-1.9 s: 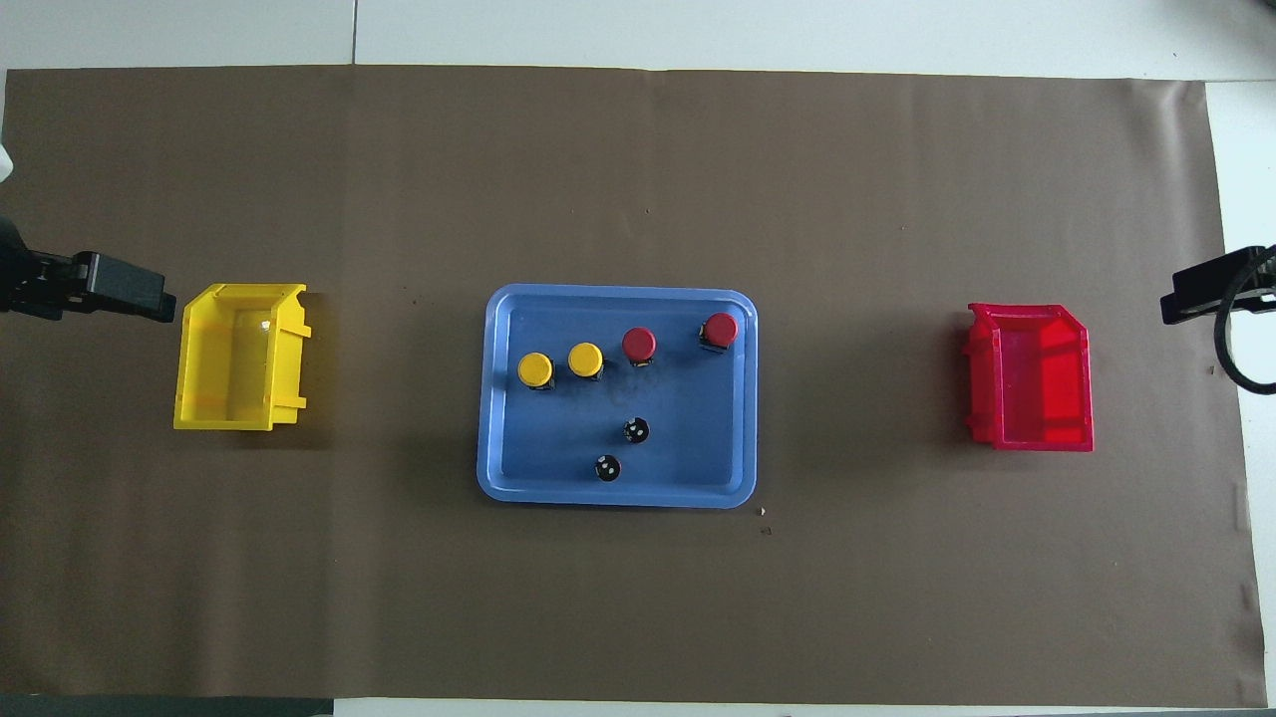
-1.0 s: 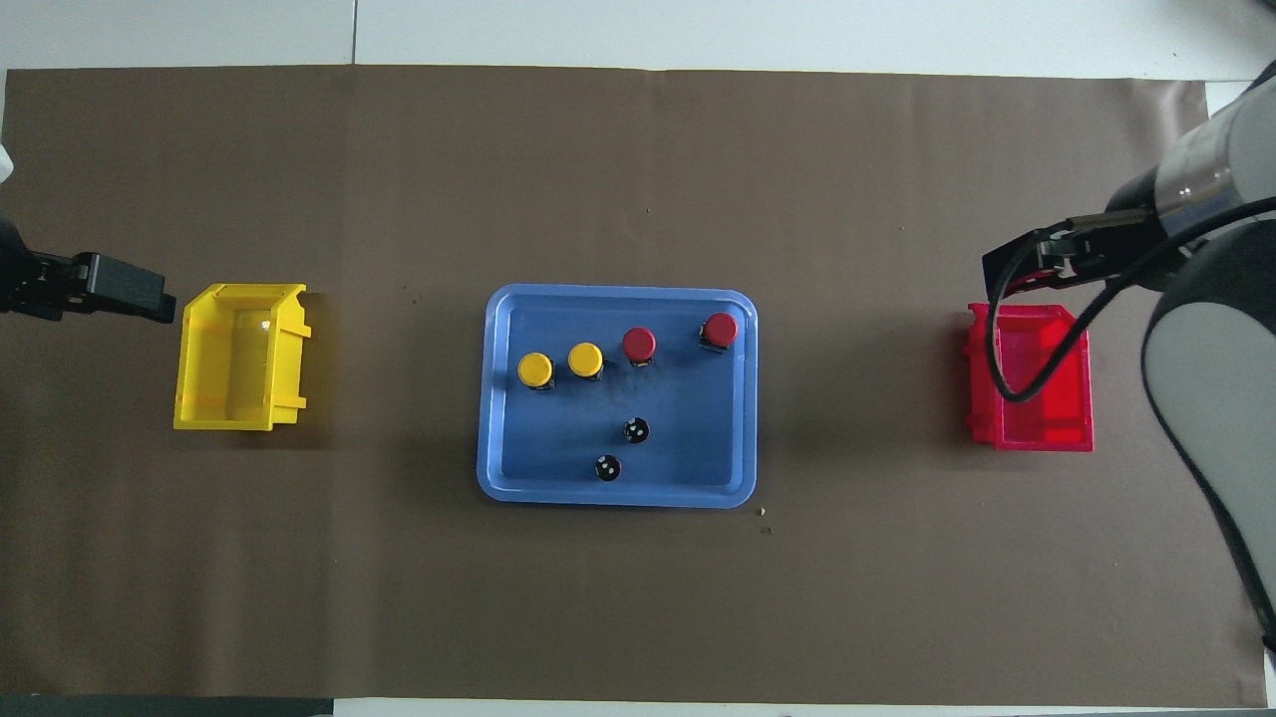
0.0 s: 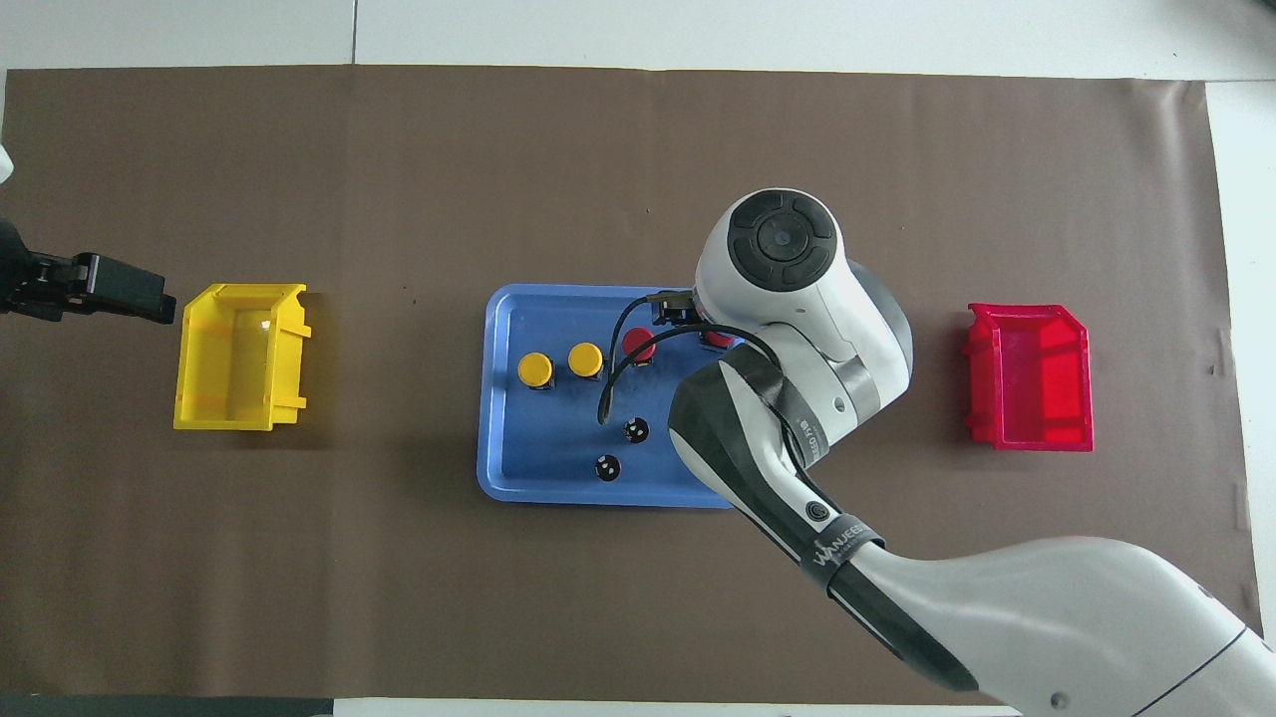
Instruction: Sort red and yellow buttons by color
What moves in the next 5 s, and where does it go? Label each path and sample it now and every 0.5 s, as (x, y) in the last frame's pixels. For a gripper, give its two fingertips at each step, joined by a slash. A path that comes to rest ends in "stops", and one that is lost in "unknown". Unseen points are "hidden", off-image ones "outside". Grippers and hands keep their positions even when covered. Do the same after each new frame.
red button: (718, 331) hidden hidden hidden (1079, 373) (1049, 386) (1037, 396) stops
yellow button: (534, 370) (534, 370) (534, 370) (534, 370) (537, 371) (542, 372) (542, 372) (540, 375) (461, 359) (275, 328) (215, 351)
robot's left gripper: (162, 309)/(56, 308) (163, 309)/(57, 308) (241, 277)/(141, 285) (530, 349)/(456, 358) (544, 365)/(482, 374) (551, 363)/(489, 372) (552, 355)/(489, 364) (549, 364)/(504, 370) (514, 356)/(480, 364) (212, 303)/(173, 302) (216, 343)/(183, 341)
robot's right gripper: (756, 313)/(681, 316) (749, 332)/(690, 335) (759, 318)/(725, 319) (1045, 338)/(1006, 349) (1102, 372)/(1068, 382) (1071, 390)/(1039, 400) (1061, 399)/(1028, 408) (1109, 362)/(1034, 387) (1002, 296)/(917, 312) (766, 278)/(680, 282) (686, 298)/(613, 301)

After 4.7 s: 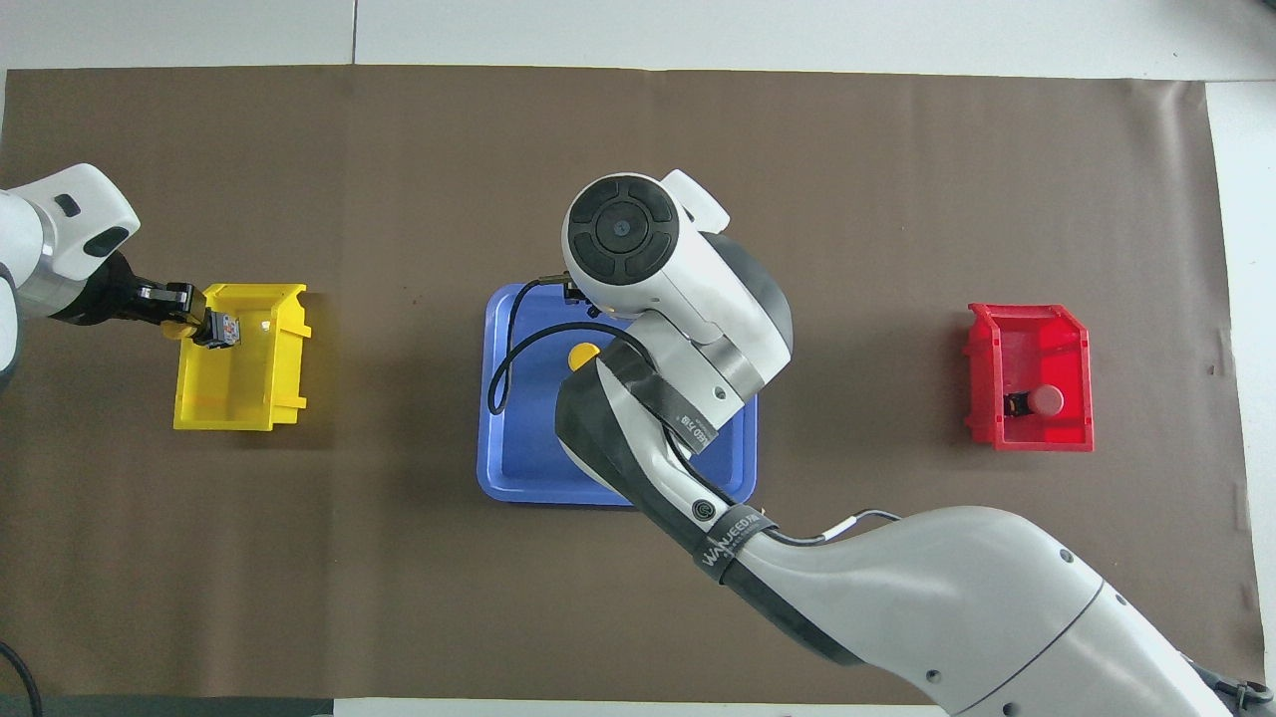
red button: hidden hidden hidden hidden hidden (1067, 337) (1054, 346) (1036, 352) stops
yellow button: (201, 327) (228, 373) (236, 377) stops
yellow button: (584, 361) (584, 361) (584, 361) (584, 361) (584, 361) (584, 361) hidden hidden (500, 325) (348, 308) (200, 293)
robot's left gripper: (197, 316)/(162, 314) (229, 367)/(196, 364) (241, 370)/(188, 366) (150, 310)/(57, 302) (230, 278)/(137, 274) (552, 323)/(476, 333) (621, 365)/(551, 377) (611, 346)/(548, 359) (578, 343)/(546, 350) (324, 286)/(285, 291) (201, 278)/(163, 287)
robot's right gripper: (680, 293)/(603, 296) (683, 308)/(615, 311) (682, 322)/(620, 326) (671, 337)/(614, 340) (696, 317)/(665, 316) (1056, 313)/(1021, 321) (1077, 330)/(1047, 341) (1046, 343)/(1018, 352) (1090, 324)/(1025, 348) (1184, 296)/(1095, 325) outside/(1201, 302)

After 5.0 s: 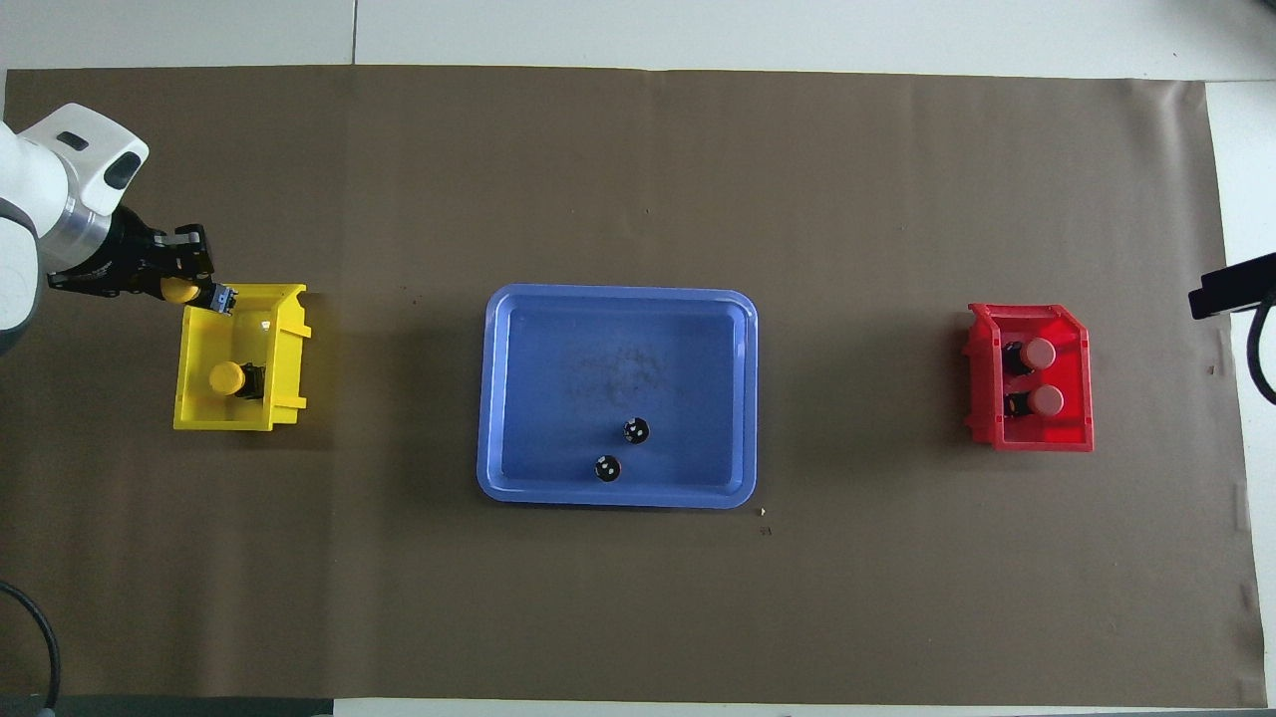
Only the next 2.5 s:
yellow button: (197, 293) (205, 307) (231, 327) stops
robot's left gripper: (200, 278)/(163, 287) (204, 292)/(169, 303) (233, 314)/(199, 324) (249, 318)/(211, 330) (235, 272)/(158, 292) (187, 272)/(85, 272)

